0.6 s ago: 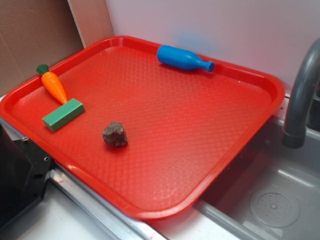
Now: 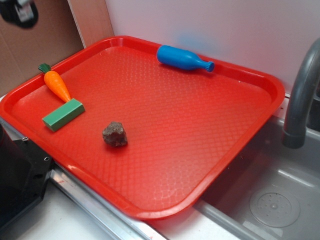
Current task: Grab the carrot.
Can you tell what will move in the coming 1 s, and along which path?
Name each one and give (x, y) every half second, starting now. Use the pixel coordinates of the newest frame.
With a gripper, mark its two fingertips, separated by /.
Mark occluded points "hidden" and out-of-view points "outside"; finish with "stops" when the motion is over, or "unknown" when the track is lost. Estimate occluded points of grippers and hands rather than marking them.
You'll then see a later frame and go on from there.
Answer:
robot's right gripper: outside/(22, 17) (16, 49)/(53, 50) (35, 83)/(69, 80)

